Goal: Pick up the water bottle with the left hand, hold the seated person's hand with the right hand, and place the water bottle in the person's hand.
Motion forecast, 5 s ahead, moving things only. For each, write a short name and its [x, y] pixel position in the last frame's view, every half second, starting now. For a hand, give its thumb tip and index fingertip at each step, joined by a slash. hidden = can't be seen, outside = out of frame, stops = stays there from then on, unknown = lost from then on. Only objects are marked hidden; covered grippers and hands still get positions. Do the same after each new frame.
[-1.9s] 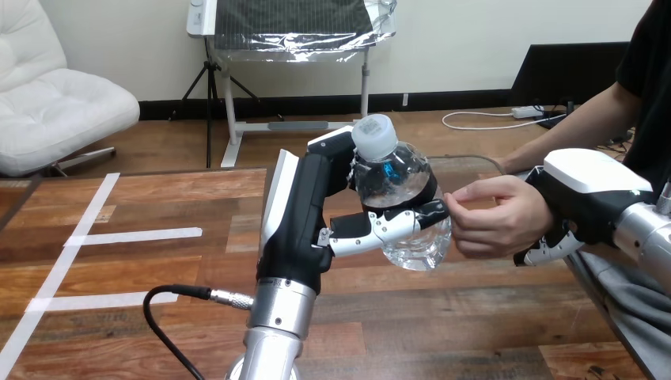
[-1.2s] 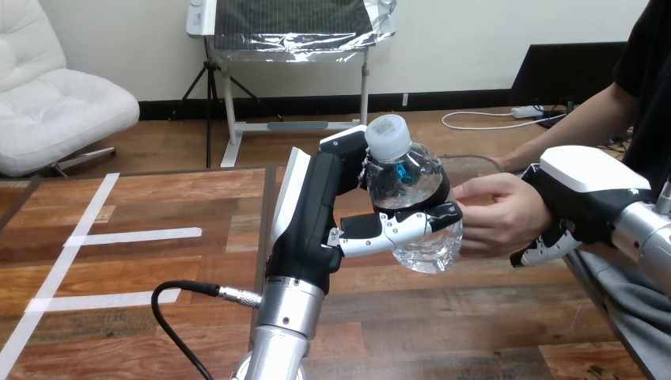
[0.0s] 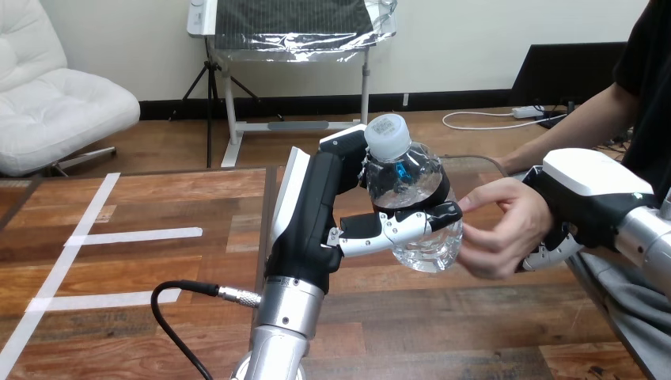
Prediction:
clear plastic water bottle: [412, 199] [413, 198] [413, 198] [413, 198] [414, 200] [417, 206] [420, 212] [421, 219] [420, 225] [414, 227] [420, 229]
left robot hand: [459, 211]/[409, 152] [461, 210]/[410, 151] [461, 210]/[410, 151] [461, 210]/[410, 151] [462, 212]/[411, 153] [465, 220]/[417, 161] [468, 229]/[422, 169] [469, 237]/[426, 177] [468, 242]/[424, 184] stops
right robot hand: [518, 266]/[518, 190] [517, 265]/[516, 188] [515, 266]/[514, 188] [512, 267]/[511, 187] [509, 268]/[506, 187] [503, 268]/[498, 189] [498, 268]/[490, 190] [495, 269]/[485, 193] [493, 273]/[483, 197] [489, 276]/[480, 200] [490, 278]/[481, 202]
person's left hand: [459, 205]/[456, 225] [458, 200]/[469, 257] [457, 197]/[463, 266] [454, 196]/[459, 268] [451, 196]/[454, 272] [449, 194]/[443, 275] [447, 192]/[432, 279] [446, 196]/[419, 283] [445, 205]/[404, 286] [439, 209]/[395, 278] [444, 212]/[399, 278]
person's right hand: [485, 171]/[478, 178] [485, 170]/[478, 178] [486, 170]/[478, 178] [487, 169]/[480, 177] [490, 169]/[482, 177] [495, 169]/[487, 177] [500, 168]/[492, 177] stops

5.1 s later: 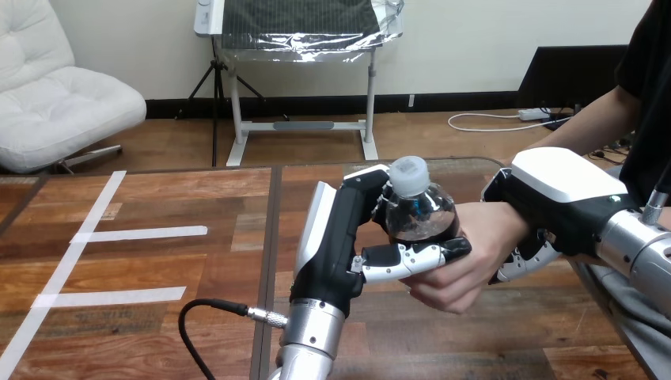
clear plastic water bottle: [421, 229] [425, 228] [428, 227] [433, 224] [438, 223] [446, 226] [448, 230] [454, 228] [451, 228] stops
left robot hand: [469, 246]/[425, 189] [472, 246]/[428, 188] [475, 245]/[431, 184] [477, 244]/[433, 178] [483, 242]/[438, 168] [503, 236]/[450, 138] [522, 225]/[442, 108] [523, 224]/[440, 107] [523, 222]/[439, 106] [516, 211]/[439, 101] [501, 189]/[442, 96]
right robot hand: [491, 278]/[481, 203] [492, 279]/[483, 203] [494, 279]/[485, 201] [497, 278]/[487, 199] [501, 278]/[487, 197] [504, 280]/[480, 197] [505, 281]/[474, 194] [506, 281]/[477, 193] [508, 281]/[479, 193] [501, 279]/[477, 191] [483, 272]/[467, 188]
person's left hand: [446, 212]/[401, 278] [448, 212]/[404, 278] [451, 211]/[408, 277] [454, 209]/[414, 275] [457, 208]/[419, 274] [455, 212]/[422, 275] [431, 218]/[420, 273] [436, 217]/[426, 273] [435, 218]/[426, 272] [433, 220]/[425, 269] [433, 223]/[427, 263]
person's right hand: [504, 168]/[496, 177] [502, 166]/[494, 176] [501, 165]/[492, 175] [500, 165]/[491, 175] [498, 166]/[489, 175] [491, 165]/[484, 175] stops

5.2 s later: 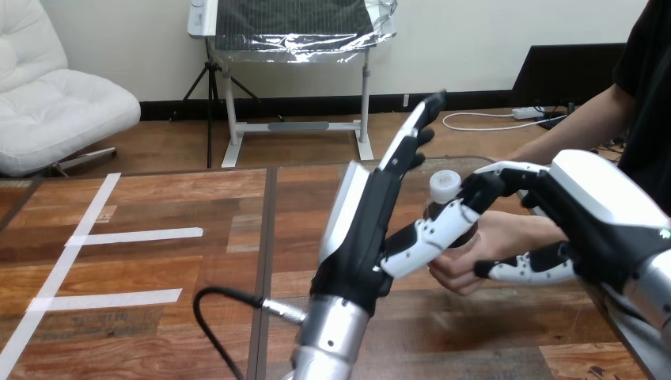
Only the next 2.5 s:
clear plastic water bottle: [451, 223] [452, 216] [451, 213] [448, 202] [445, 192] [442, 189]
left robot hand: [495, 181]/[443, 93] [452, 188]/[421, 123] [407, 215]/[382, 154] [392, 227]/[365, 160] [377, 238]/[348, 167] [365, 247]/[338, 175]
right robot hand: [476, 269]/[462, 187] [453, 262]/[446, 182] [430, 248]/[431, 174] [425, 240]/[421, 178] [420, 234]/[411, 182] [417, 232]/[405, 184]
person's left hand: [433, 225]/[428, 261] [436, 223]/[428, 251] [442, 214]/[428, 246] [439, 208]/[423, 231] [436, 203]/[419, 218] [433, 202]/[415, 213]

